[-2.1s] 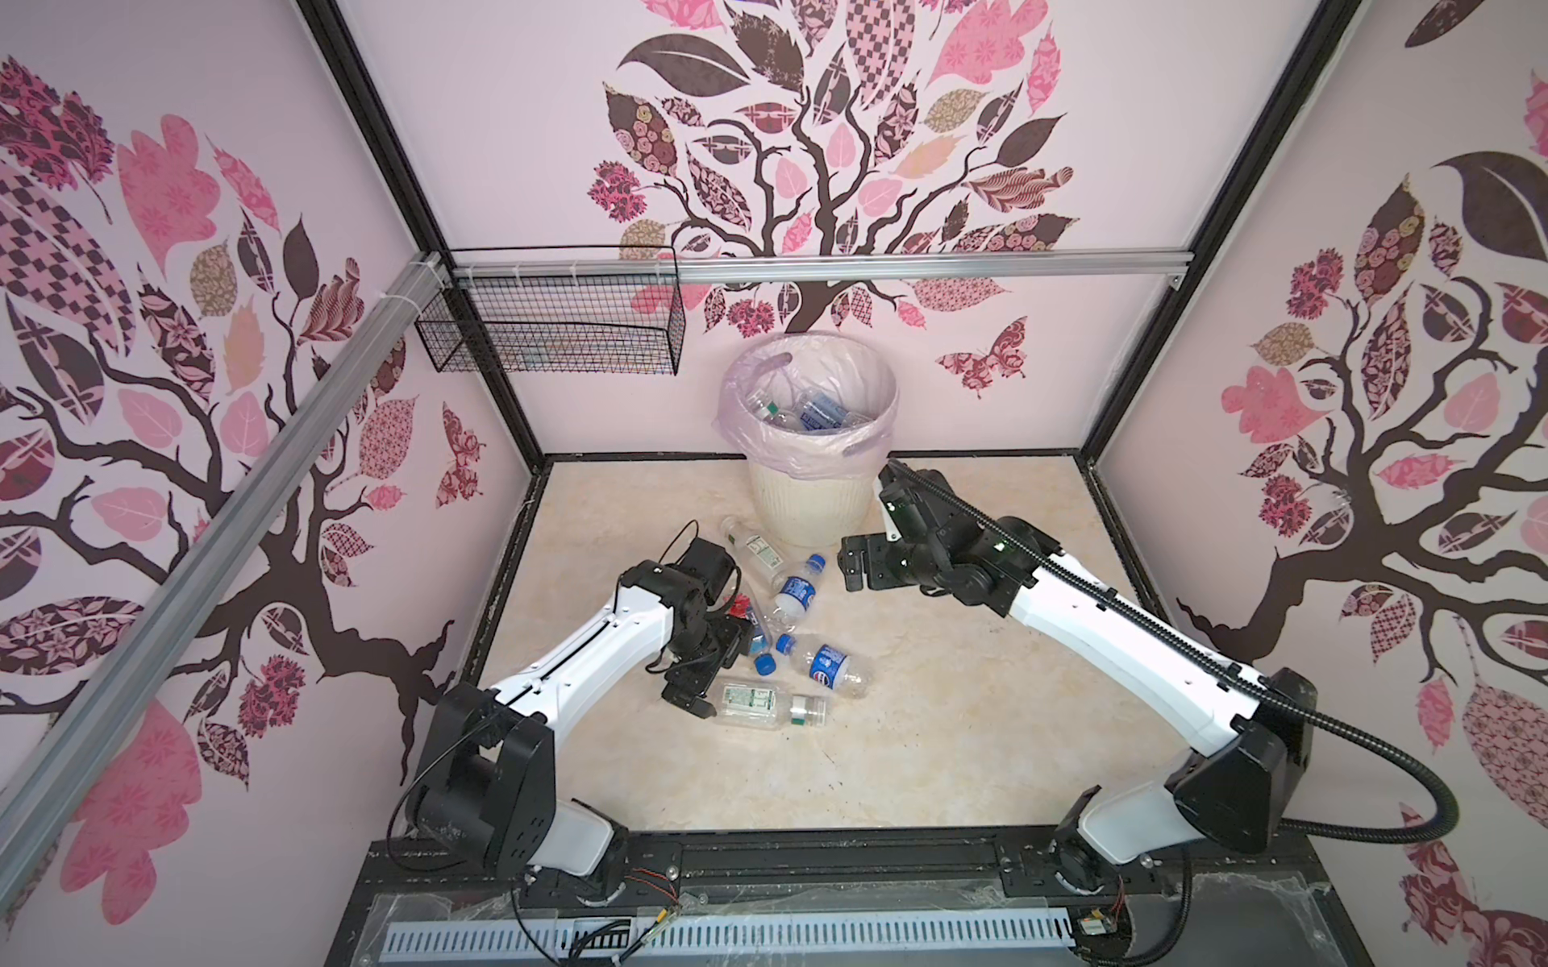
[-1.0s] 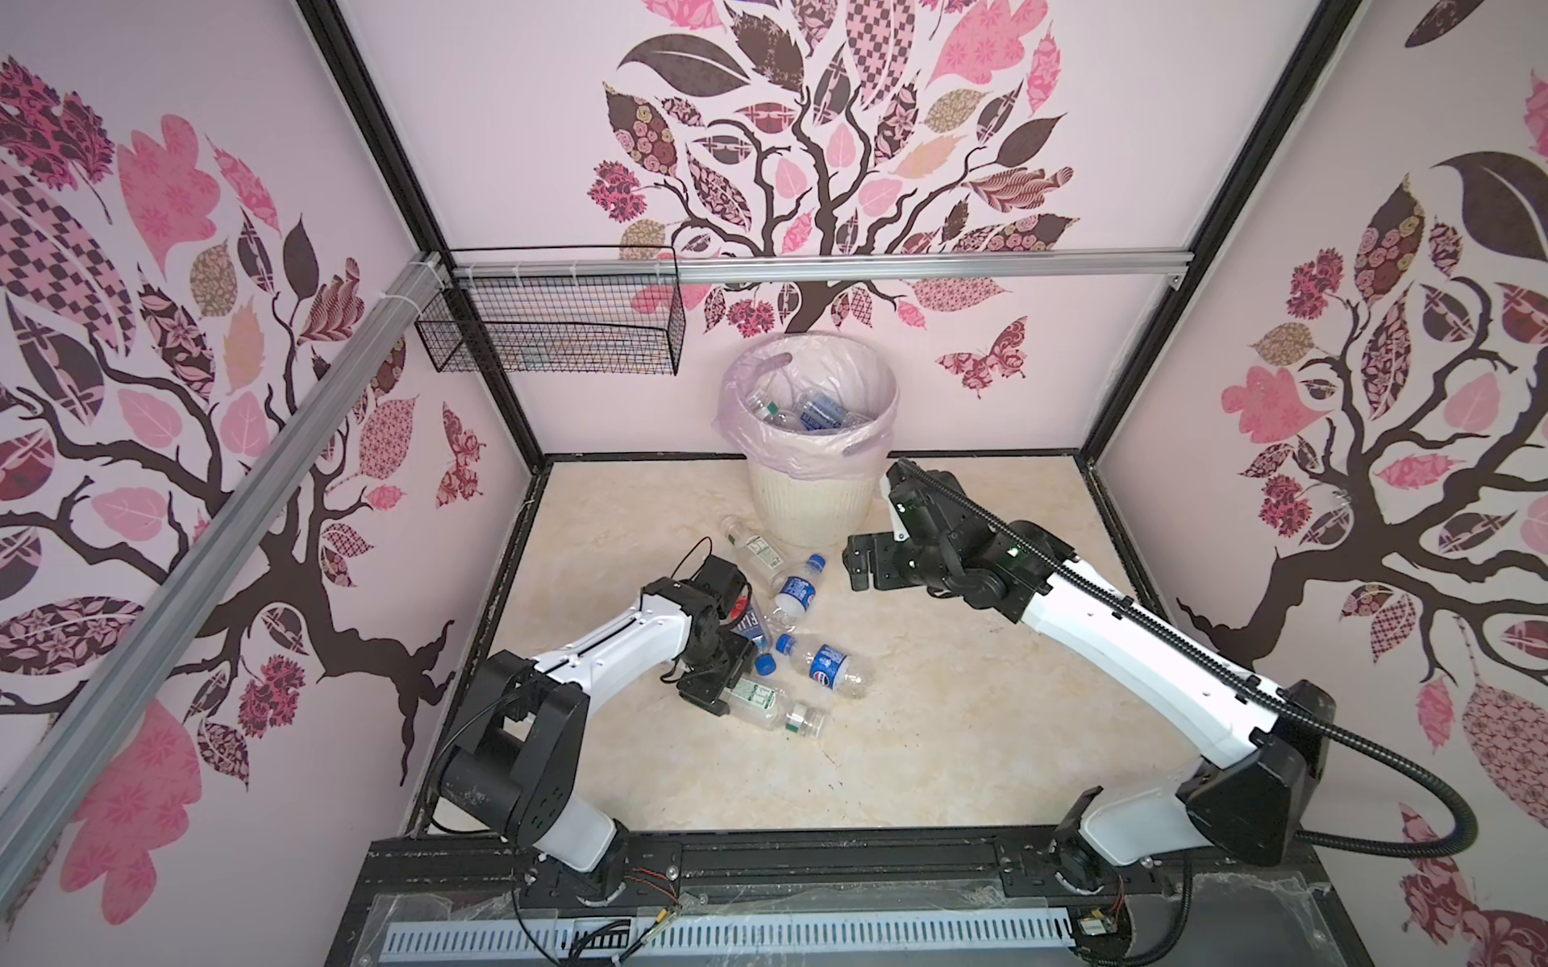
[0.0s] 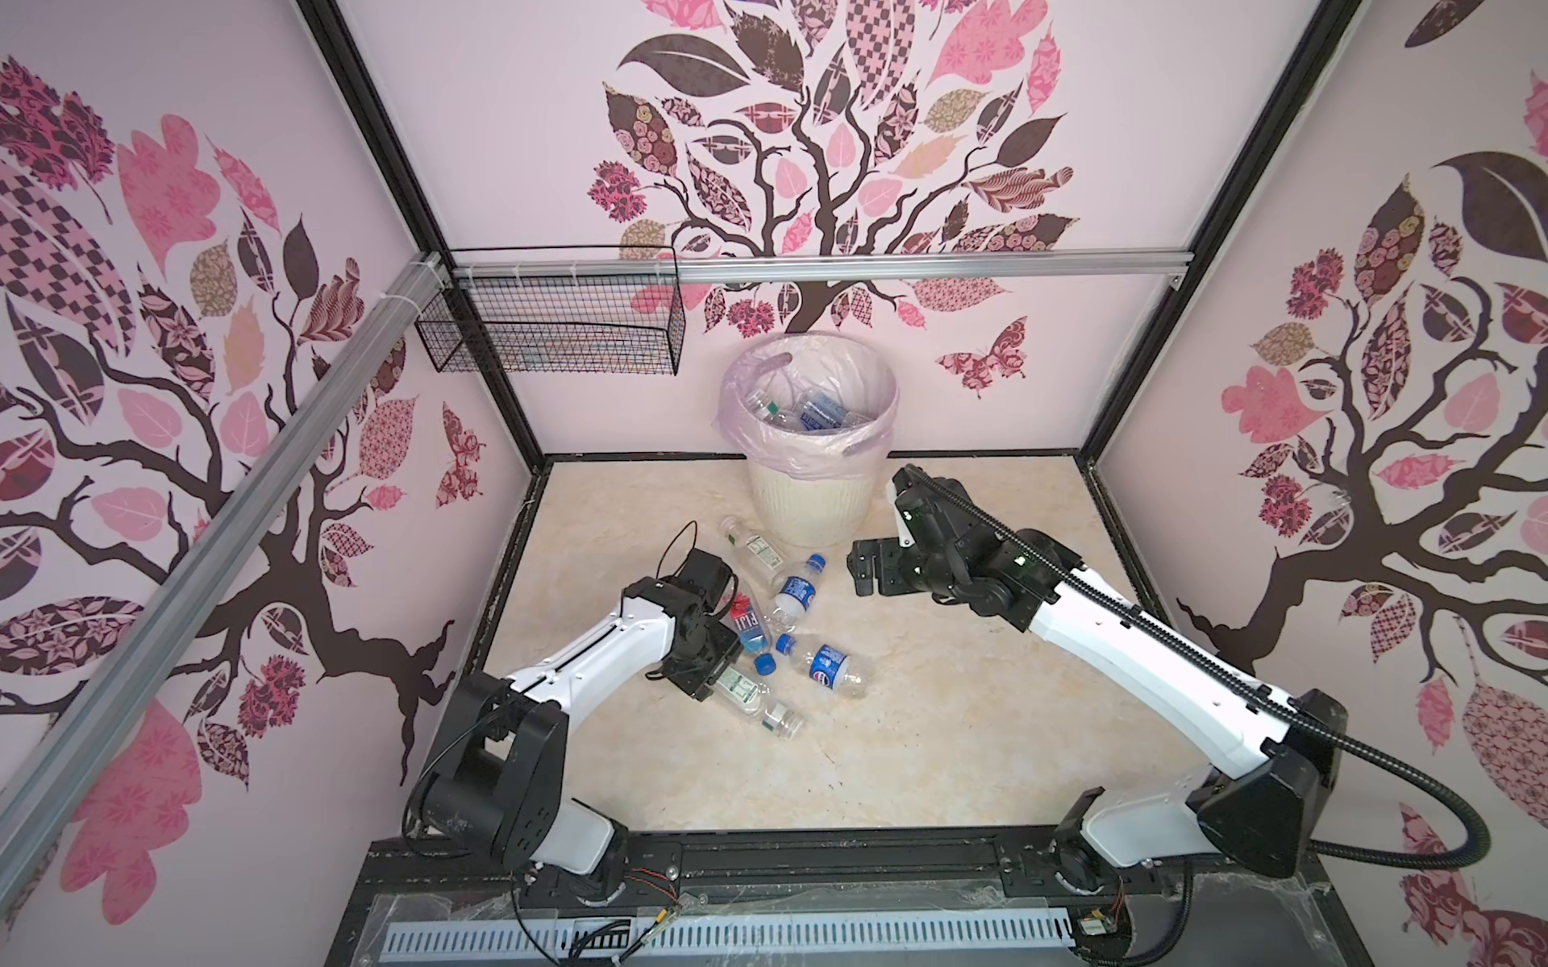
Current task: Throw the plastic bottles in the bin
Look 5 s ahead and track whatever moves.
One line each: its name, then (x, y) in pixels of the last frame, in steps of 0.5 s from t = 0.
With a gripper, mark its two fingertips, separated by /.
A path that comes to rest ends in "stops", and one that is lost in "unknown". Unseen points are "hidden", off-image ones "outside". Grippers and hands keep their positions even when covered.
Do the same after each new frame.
clear square bottle with green-white label: (752, 699) (729, 609) (761, 532) (795, 488) (807, 475) (810, 472) (819, 452) (867, 329) (888, 248) (838, 333) (817, 409)
robot's left gripper: (711, 691)/(732, 664) (692, 592)/(717, 571) (721, 490)/(747, 474) (767, 457)/(787, 438) (783, 445)/(800, 425) (789, 453)/(806, 432) (769, 456)/(798, 410) (740, 446)/(770, 392) (735, 435)/(768, 382) (730, 444)/(762, 391) (730, 452)/(761, 398)
robot's right gripper: (847, 563)/(909, 556) (844, 558)/(906, 551) (828, 509)/(886, 507) (806, 481)/(860, 481) (804, 480)/(857, 475) (805, 478)/(839, 474) (810, 475)/(843, 473) (835, 365)/(869, 364) (880, 243)/(918, 247) (824, 339)/(878, 354) (832, 325)/(887, 343)

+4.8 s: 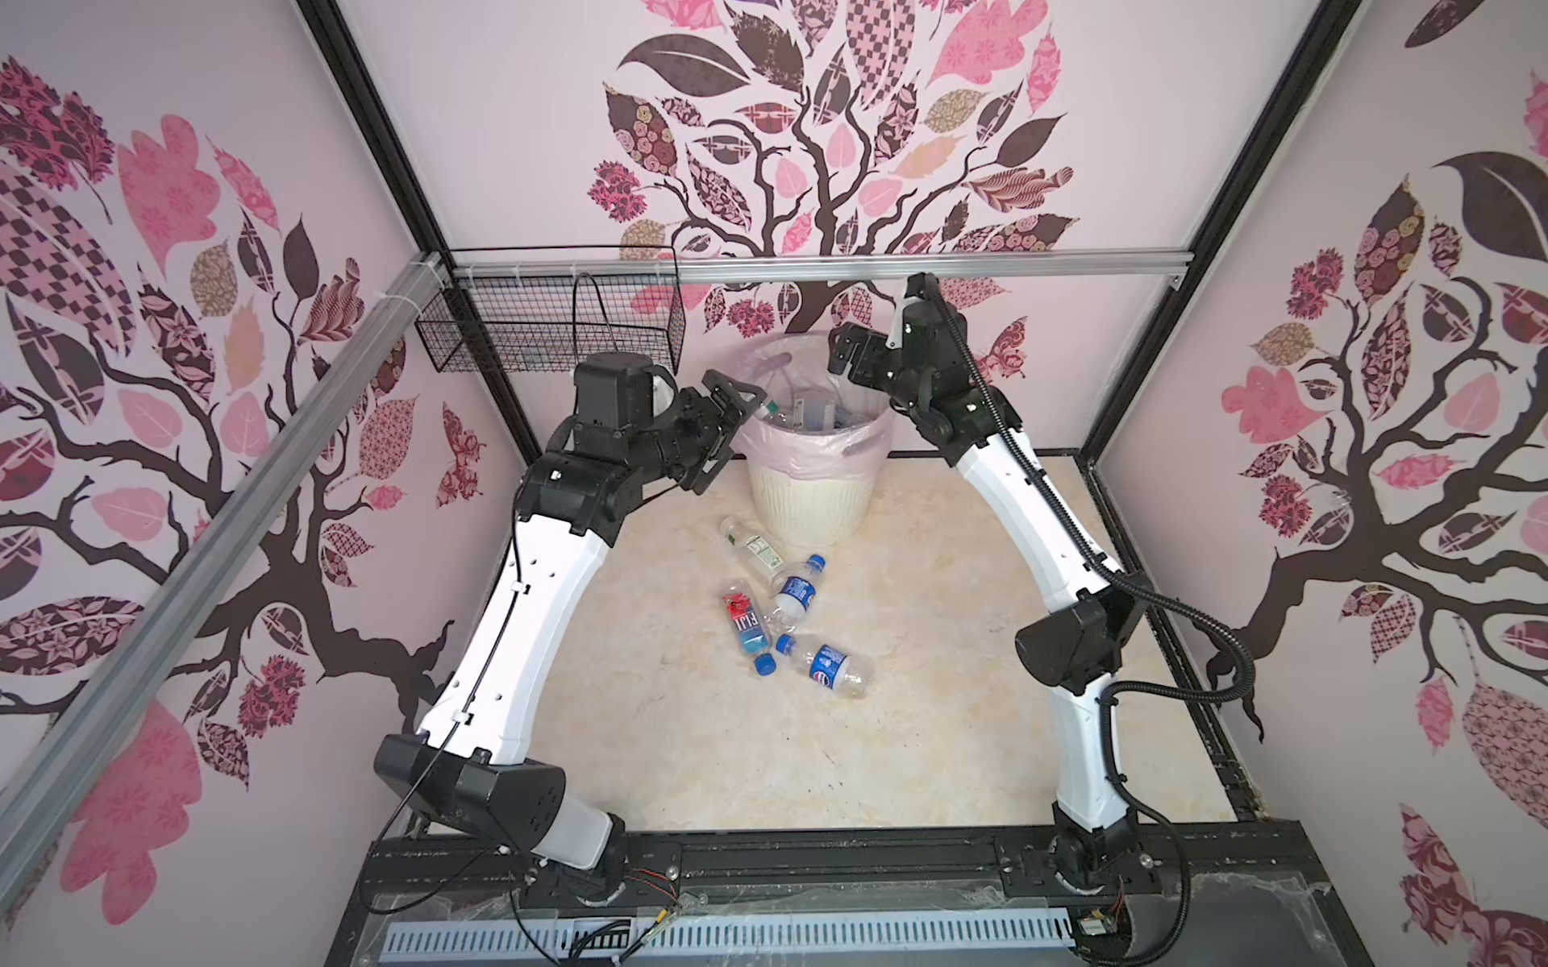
blue-label bottle with blue cap: (827, 665) (827, 665) (827, 665) (827, 665) (827, 665) (827, 665) (824, 668) (822, 674) (822, 665) (801, 612) (783, 573)
robot's left gripper: (731, 448)/(762, 394) (723, 471)/(755, 417) (721, 516)/(749, 463) (727, 551)/(755, 500) (739, 612)/(767, 561) (745, 627)/(772, 576) (748, 627)/(774, 575) (747, 634)/(773, 582) (747, 634)/(772, 581) (753, 612)/(772, 555) (749, 566)/(775, 519)
robot's right gripper: (832, 333)/(887, 349) (834, 330)/(889, 348) (847, 419)/(907, 427) (847, 598)/(902, 587) (829, 663)/(876, 641) (833, 687)/(871, 668) (832, 702)/(867, 682) (832, 703)/(861, 686) (833, 694)/(862, 678) (803, 637)/(833, 623) (784, 598)/(816, 587)

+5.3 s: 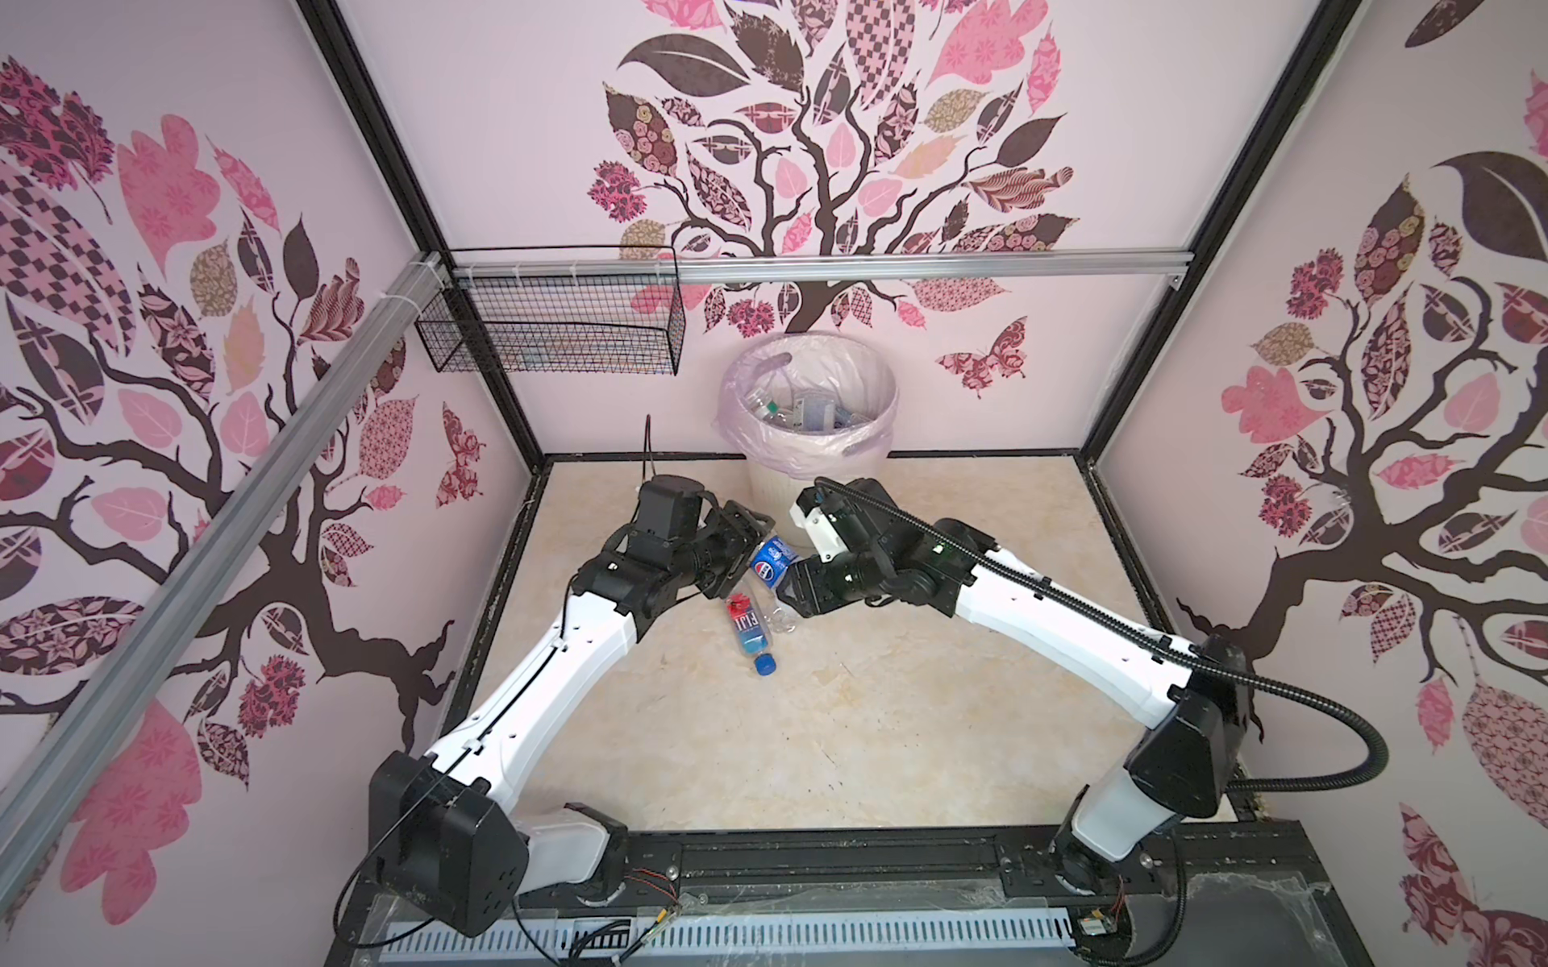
blue-label bottle with blue cap: (774, 563) (771, 558) (770, 505) (772, 418) (784, 331) (797, 280) (807, 270) (816, 307) (825, 418) (815, 422) (813, 423)
robot's left gripper: (750, 561)/(773, 524) (751, 554)/(769, 527) (734, 493)/(753, 467) (739, 401)/(759, 378) (753, 301)/(778, 282) (752, 241)/(782, 228) (768, 245)/(799, 234) (784, 257)/(817, 244) (799, 300)/(856, 278) (775, 295)/(835, 272) (698, 352)/(758, 325)
robot's right gripper: (780, 593)/(812, 582) (777, 594)/(812, 583) (784, 578)/(841, 562) (857, 506)/(921, 505) (886, 458)/(951, 468) (904, 444)/(970, 458) (906, 397)/(971, 410) (906, 389)/(971, 403) (903, 394)/(966, 408) (897, 402)/(959, 418) (874, 485)/(932, 499)

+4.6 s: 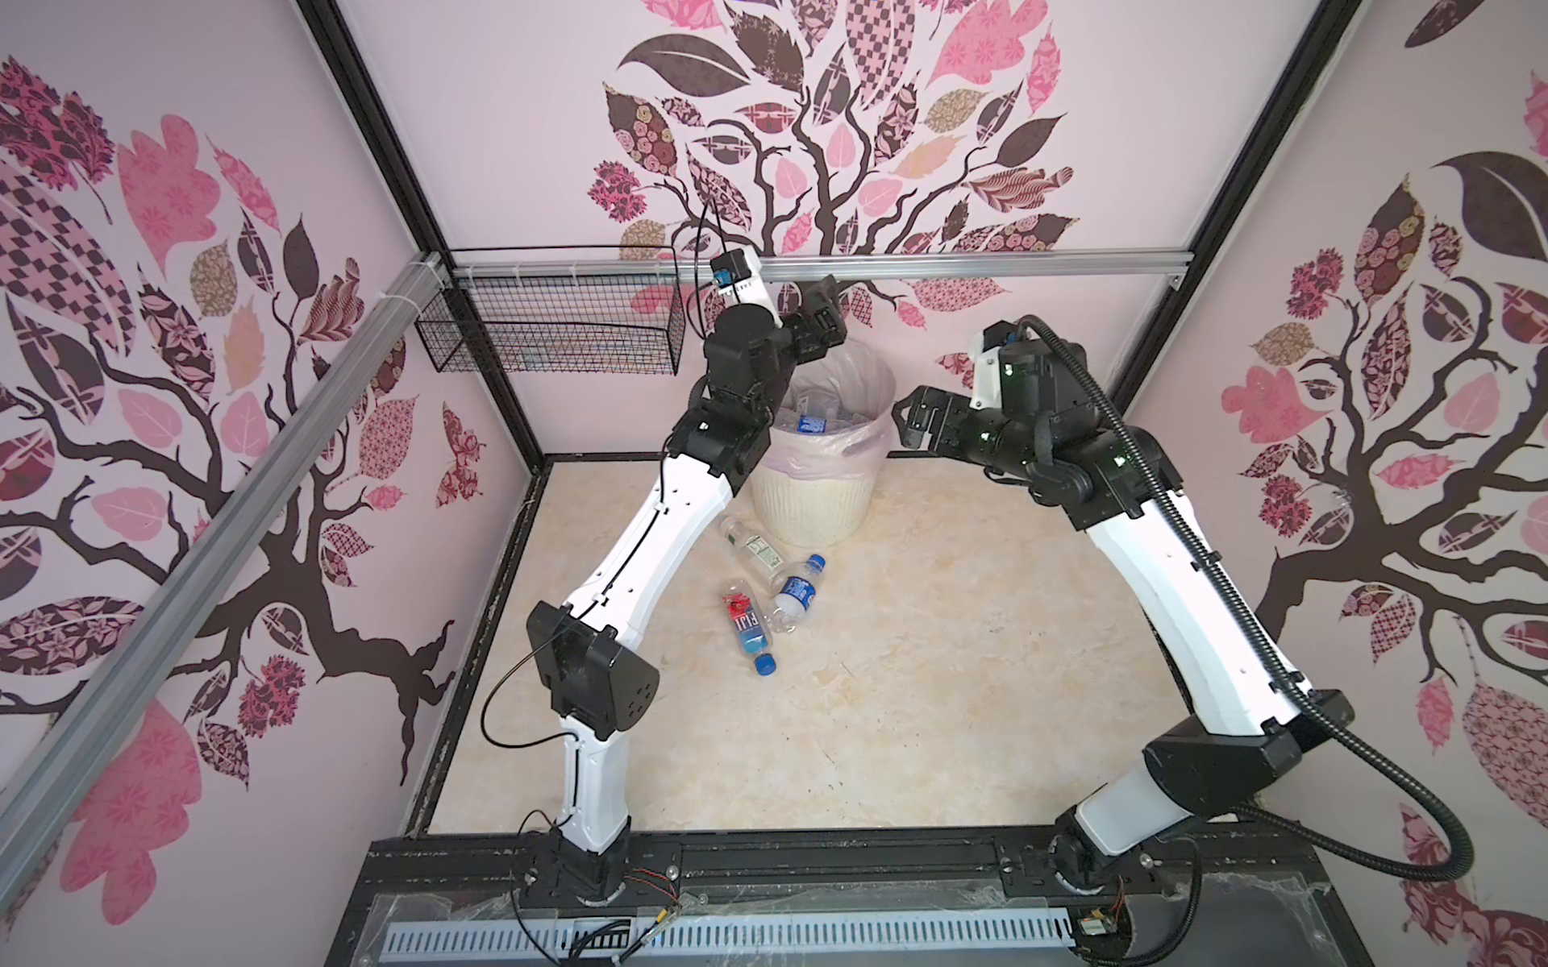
Fiji bottle with red flower label: (750, 629) (750, 629) (750, 629) (750, 629) (750, 629) (741, 635) (742, 591) (765, 558) (789, 526) (801, 514) (801, 508)
robot's left gripper: (767, 301)/(827, 278) (684, 375)/(741, 345) (671, 527)/(717, 487) (692, 624)/(733, 581) (717, 631)/(761, 604) (728, 638)/(754, 625) (734, 591)/(757, 577) (746, 541)/(766, 522) (781, 527)/(799, 505) (788, 521)/(804, 496) (794, 516)/(808, 489)
robot's right gripper: (895, 409)/(956, 425) (862, 510)/(920, 522) (814, 565)/(870, 576) (788, 609)/(844, 616) (799, 614)/(856, 618) (808, 611)/(865, 613) (810, 599)/(867, 598) (800, 553)/(856, 547) (794, 550)/(847, 542) (797, 531)/(844, 528) (786, 525)/(821, 525)

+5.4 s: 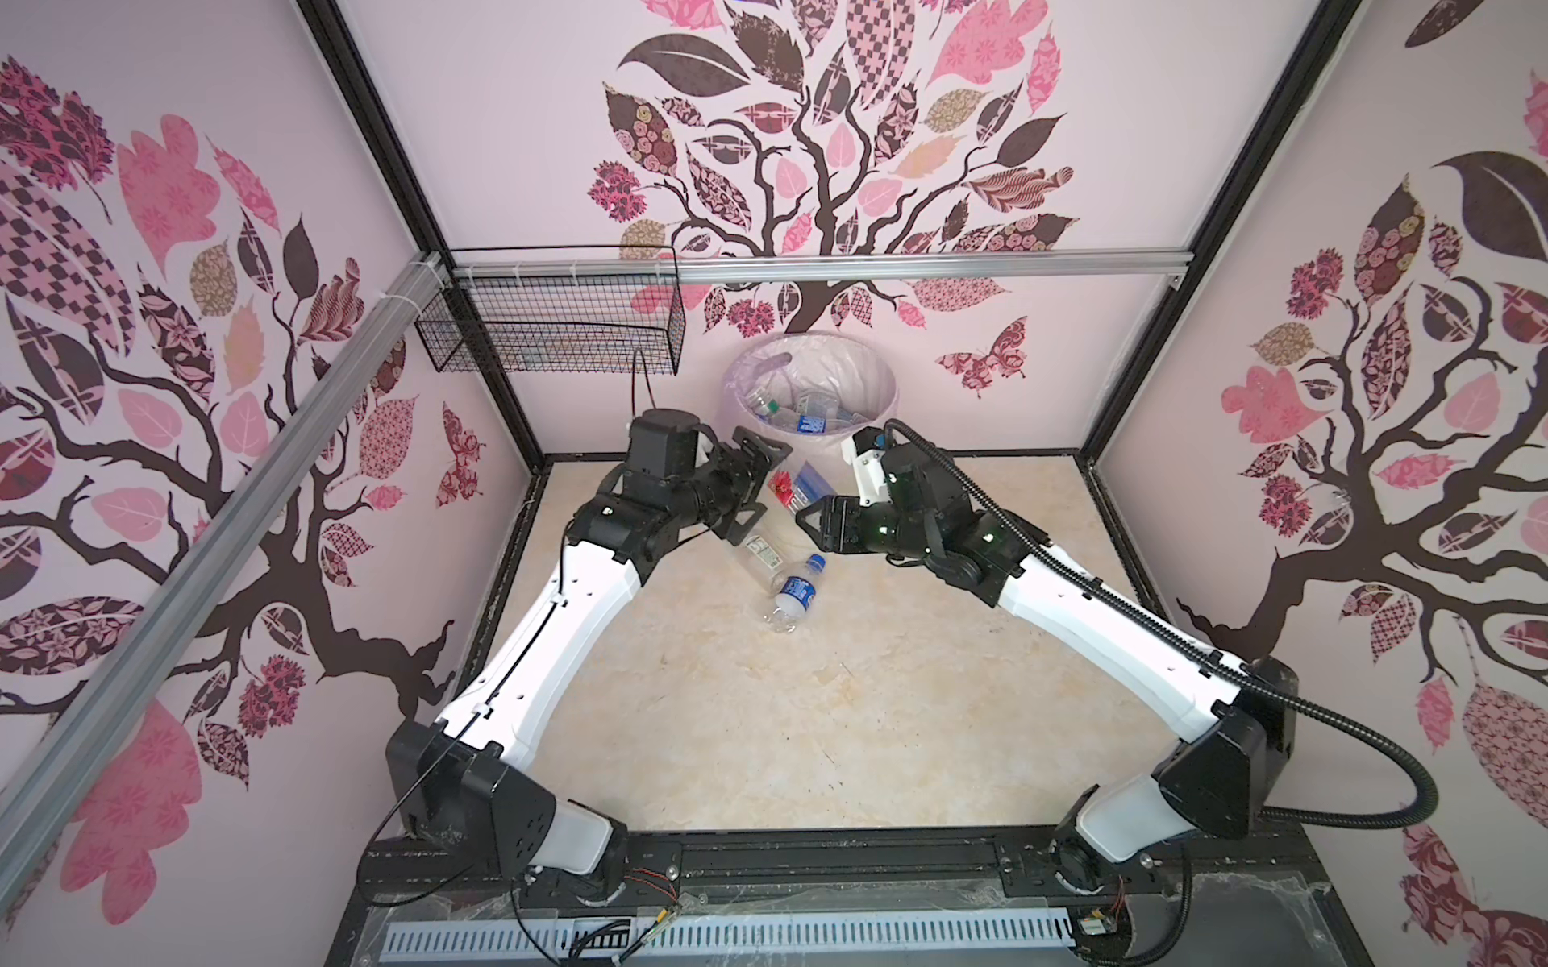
Fiji bottle with red flower label: (803, 498) (861, 378) (876, 301) (885, 250) (870, 308) (847, 394) stops
robot's left gripper: (765, 505)/(790, 450) (746, 483)/(772, 423) (757, 394)/(794, 342) (768, 402)/(813, 360) (752, 402)/(795, 358) (753, 403)/(796, 360) (755, 413)/(796, 365) (751, 478)/(791, 429) (728, 550)/(767, 501) (727, 584)/(765, 533) (711, 592)/(740, 536)
robot's right gripper: (799, 516)/(828, 517) (849, 408)/(881, 412) (853, 329)/(887, 334) (867, 265)/(907, 265) (834, 325)/(892, 331) (854, 285)/(915, 297) (851, 329)/(911, 341) (862, 454)/(921, 465) (832, 567)/(884, 580) (800, 593)/(850, 610) (775, 606)/(820, 619)

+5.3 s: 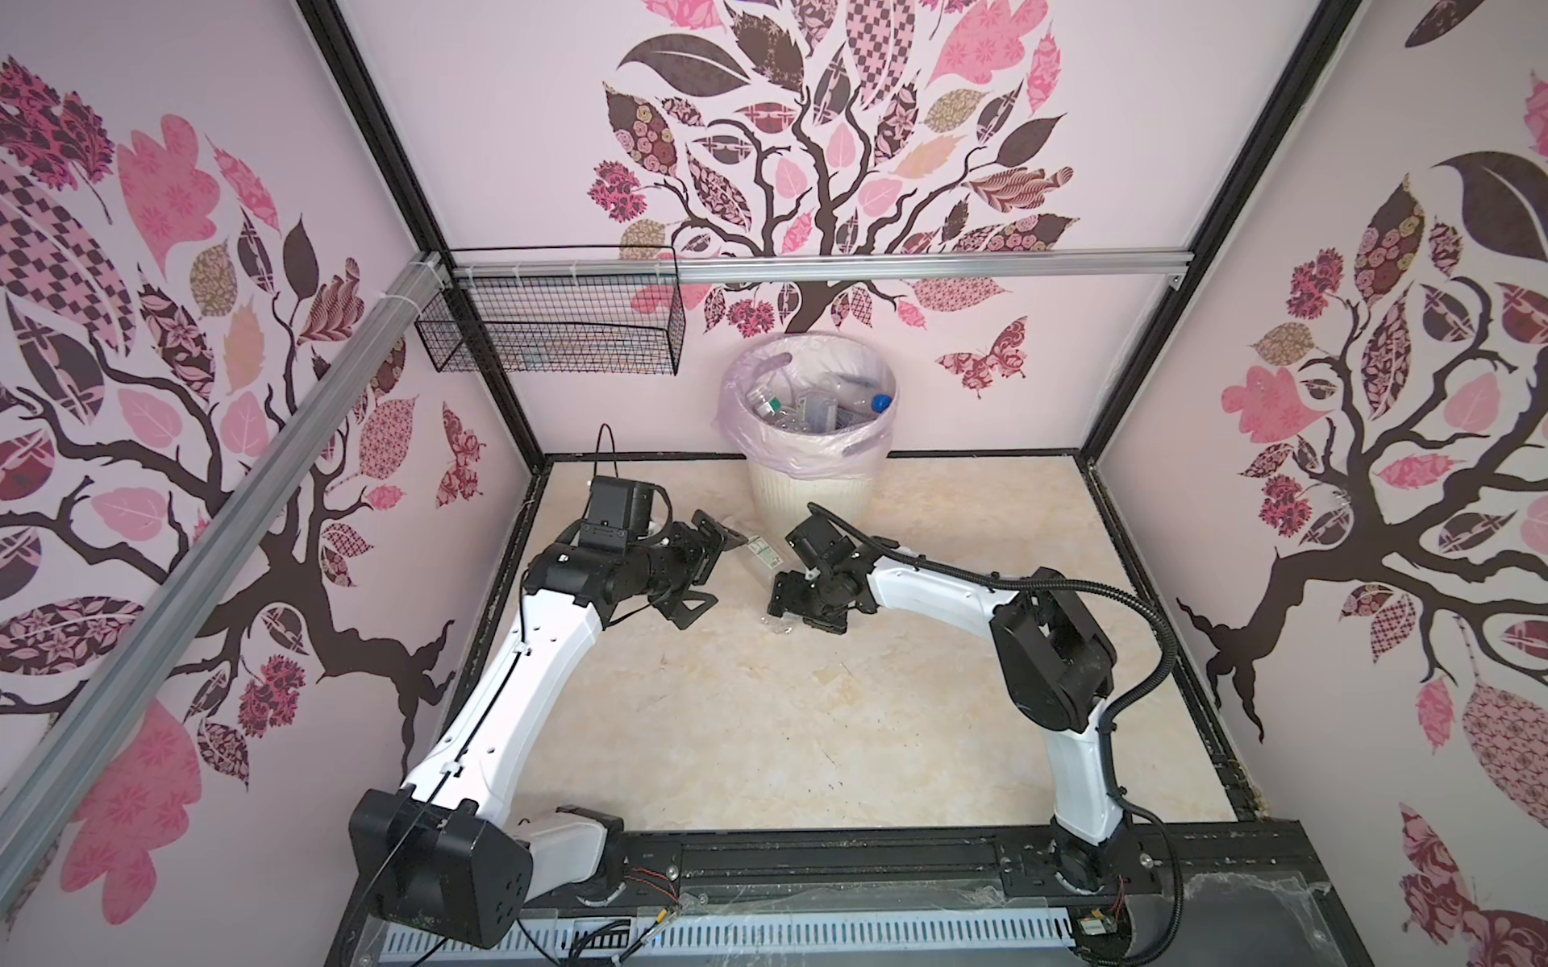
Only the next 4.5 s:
blue-label bottle with blue cap: (796, 592) (805, 601) (817, 597) (815, 572) (807, 556) (803, 559) (800, 566) (793, 569) stops
robot's left gripper: (717, 598)/(747, 542) (730, 606)/(761, 550) (733, 594)/(764, 539) (729, 584)/(757, 528) (750, 576)/(778, 526) (758, 561)/(784, 519) (762, 546)/(788, 510) (765, 544)/(788, 517) stops
robot's right gripper: (770, 609)/(813, 622) (776, 619)/(811, 629) (805, 635)/(840, 635) (805, 616)/(839, 608) (799, 602)/(831, 593) (797, 611)/(828, 602) (793, 615)/(823, 606) stops

